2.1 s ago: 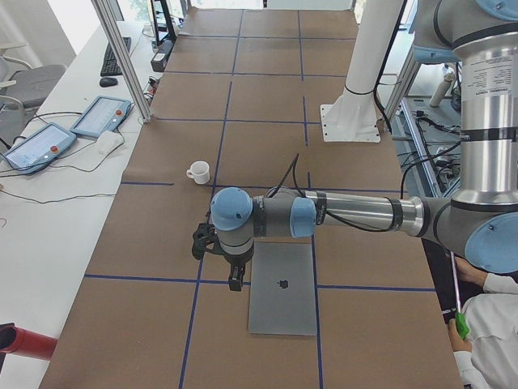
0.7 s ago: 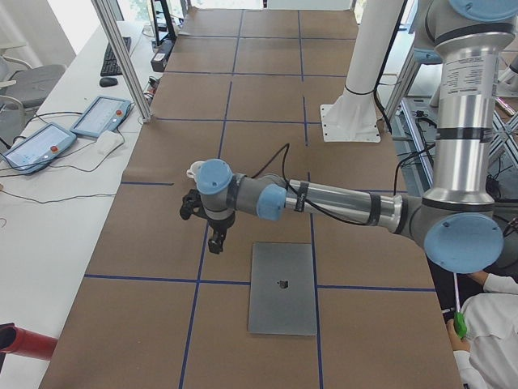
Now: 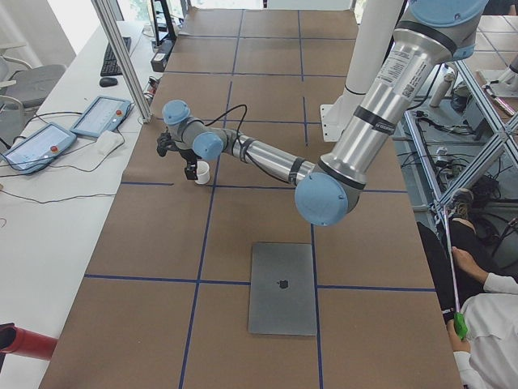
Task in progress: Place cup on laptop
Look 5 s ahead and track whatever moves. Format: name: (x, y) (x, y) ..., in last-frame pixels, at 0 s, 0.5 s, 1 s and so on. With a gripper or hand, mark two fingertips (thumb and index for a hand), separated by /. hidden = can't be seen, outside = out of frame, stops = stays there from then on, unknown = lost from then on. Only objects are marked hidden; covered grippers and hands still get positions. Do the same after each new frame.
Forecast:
white cup: (200, 172) (200, 172) (200, 172) (200, 171) (200, 170) (216, 185) (239, 208) (259, 237) (269, 253) (279, 270) (285, 280)
black robot gripper: (192, 179)/(189, 175) (189, 179)/(187, 175) (187, 179)/(185, 174) (187, 176)/(185, 172) (187, 173)/(185, 171) (201, 186)/(201, 184) (222, 210)/(222, 208) (242, 242)/(243, 240) (253, 260)/(254, 257) (264, 278)/(265, 275) (270, 289)/(270, 286)
human hand on the right: (457, 265)/(452, 249) (458, 265)/(453, 249) (458, 265)/(455, 249) (458, 261)/(457, 247) (457, 258)/(458, 245) (456, 259)/(456, 246) (460, 265)/(457, 252) (470, 275)/(465, 264) outside outside outside

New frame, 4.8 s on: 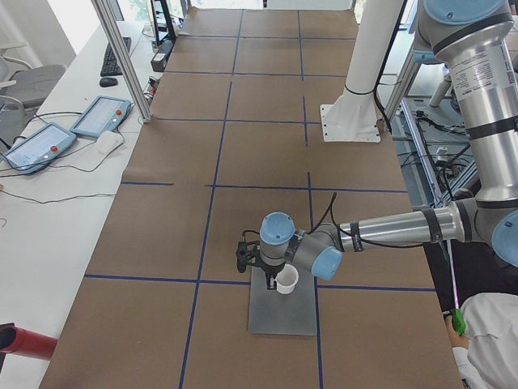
black robot gripper: (271, 289)/(271, 286) (269, 289)/(269, 285) (268, 289)/(268, 285) (266, 289)/(266, 285) (263, 286)/(264, 281) (261, 284)/(262, 277) (254, 284)/(255, 276) stops

